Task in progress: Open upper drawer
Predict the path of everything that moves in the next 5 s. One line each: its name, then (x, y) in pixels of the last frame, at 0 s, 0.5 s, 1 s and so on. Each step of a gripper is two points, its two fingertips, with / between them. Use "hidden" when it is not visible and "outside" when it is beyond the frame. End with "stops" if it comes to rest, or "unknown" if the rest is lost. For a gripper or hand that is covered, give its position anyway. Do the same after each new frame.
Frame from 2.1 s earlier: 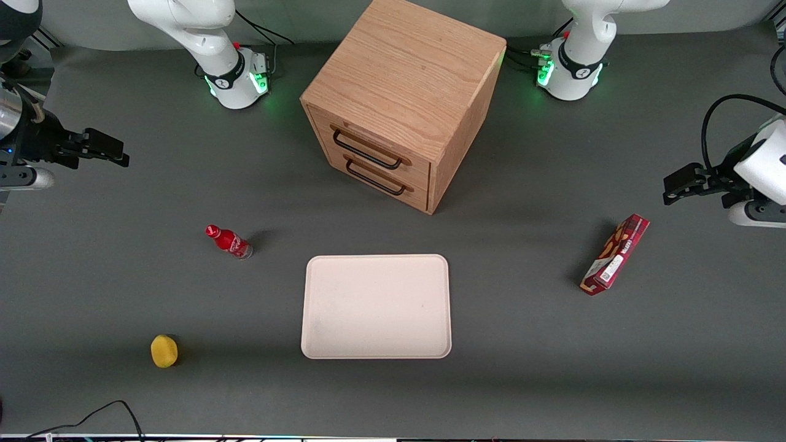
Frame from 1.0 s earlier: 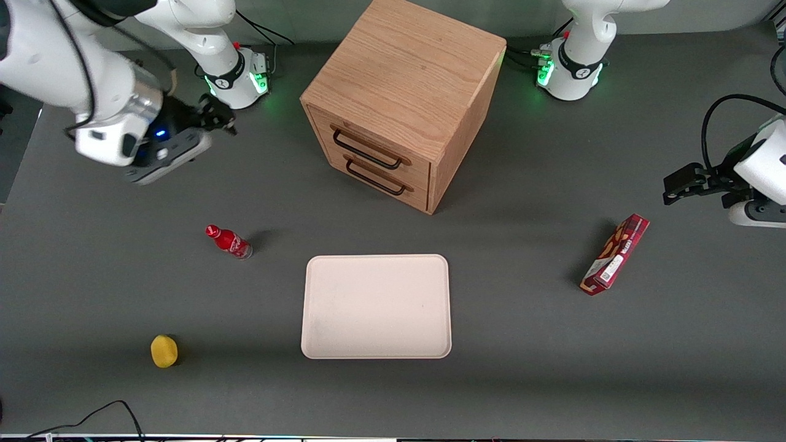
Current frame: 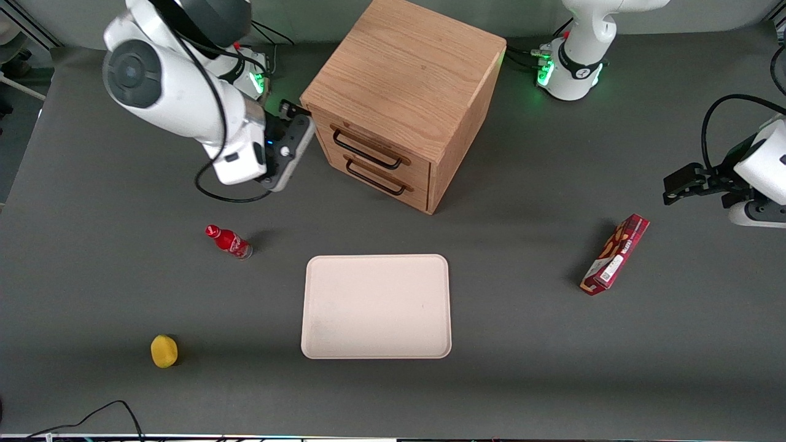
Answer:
upper wooden drawer: (399, 95) (399, 95) (399, 95) (399, 95) (399, 95) (399, 95) (399, 95) (399, 95) (399, 95) (393, 103) (385, 118)
gripper: (288, 173)/(311, 134) (323, 169)/(342, 131) (338, 179)/(356, 142) (352, 181)/(369, 145) (354, 182)/(370, 147) (353, 184)/(370, 149) (353, 186)/(370, 152) (355, 188)/(372, 155) (354, 192)/(371, 159) (347, 203)/(365, 169) (338, 217)/(358, 183)

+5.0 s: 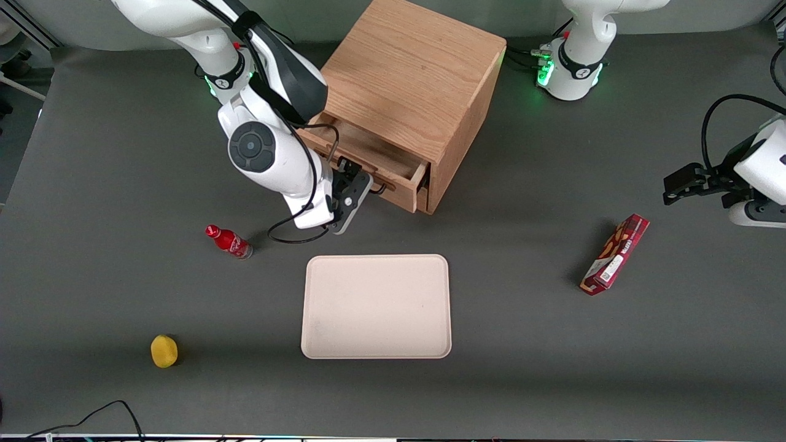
upper wooden drawer: (384, 118) (376, 131) (368, 145) (360, 157) (354, 168) (345, 182) (339, 192) stops
gripper: (338, 217)/(357, 184) (329, 233)/(350, 200) (318, 244)/(341, 212) (306, 255)/(331, 223) (295, 266)/(320, 234) (282, 278)/(309, 246) (271, 286)/(299, 255) (268, 287)/(295, 256) (257, 283)/(285, 251) (232, 255)/(262, 220) (162, 200)/(199, 166)

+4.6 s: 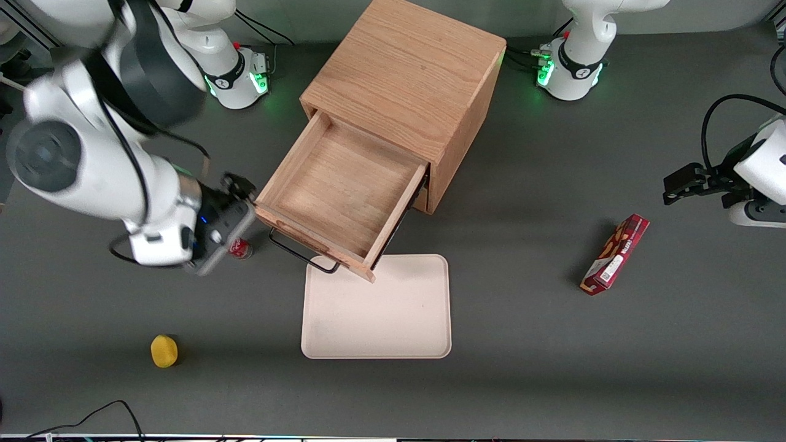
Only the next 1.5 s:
gripper: (221, 242)/(252, 206) (150, 192)/(188, 160) (88, 160)/(129, 143) (57, 155)/(106, 149)

